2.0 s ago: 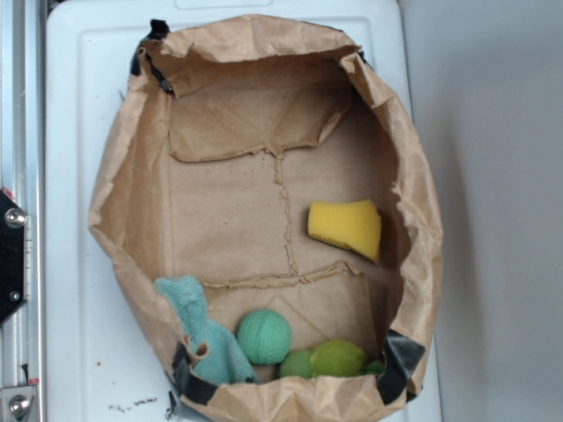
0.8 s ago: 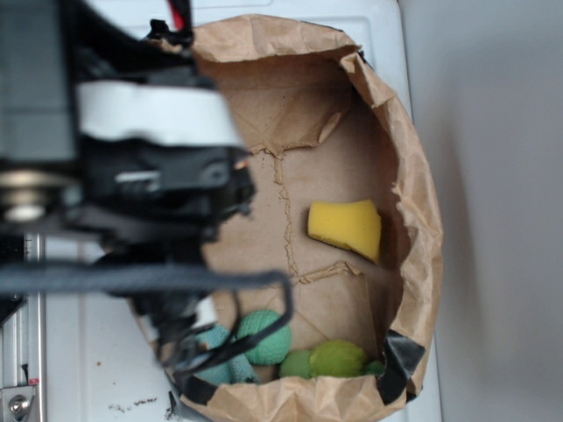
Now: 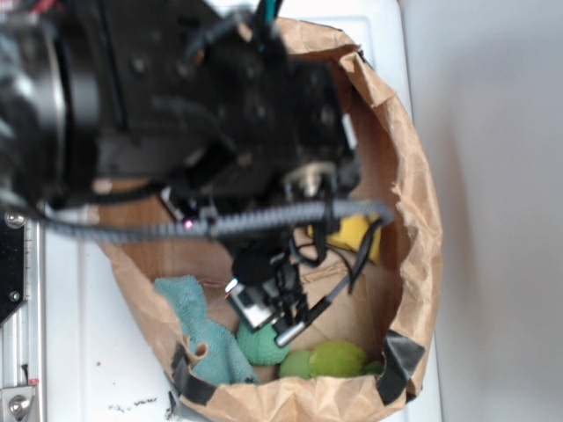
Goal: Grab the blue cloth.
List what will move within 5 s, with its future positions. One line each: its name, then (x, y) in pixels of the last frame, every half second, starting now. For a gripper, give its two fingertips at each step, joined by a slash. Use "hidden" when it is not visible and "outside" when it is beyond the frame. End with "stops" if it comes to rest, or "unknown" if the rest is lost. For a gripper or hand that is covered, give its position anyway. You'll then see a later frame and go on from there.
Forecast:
robot's right gripper: (245, 208)/(294, 284) (228, 301)/(271, 378) (231, 309)/(269, 390) (224, 302)/(259, 379) (228, 314)/(250, 364) (236, 326)/(246, 348) (248, 297)/(261, 317) (253, 263)/(269, 284) (253, 256)/(283, 300) (240, 264)/(277, 340) (251, 278)/(273, 351)

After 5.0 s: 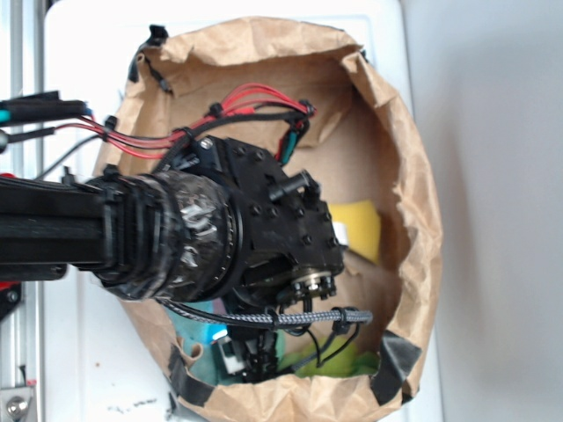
green textured ball: (259, 343) (259, 343) (259, 343) (261, 340) (265, 334) (267, 330) (266, 332) (268, 336) (271, 338) stops
robot's right gripper: (251, 278)/(273, 351) (256, 279)/(274, 344) (258, 283)/(275, 341) (258, 293)/(274, 333) (267, 296)/(278, 319) (262, 282)/(281, 321) (249, 283)/(275, 363) (248, 294)/(265, 373) (244, 319)/(253, 396) (247, 324)/(252, 378) (254, 330)/(258, 359)

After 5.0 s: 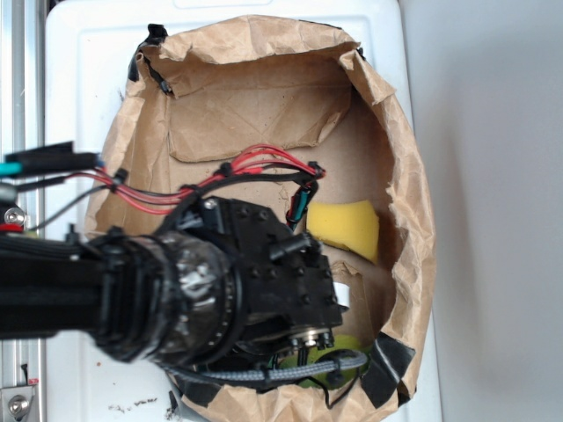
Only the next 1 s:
green textured ball: (273, 339) hidden (319, 308)
robot's right gripper: (254, 330)/(258, 359) (252, 312)/(258, 335) (272, 278)/(284, 302)

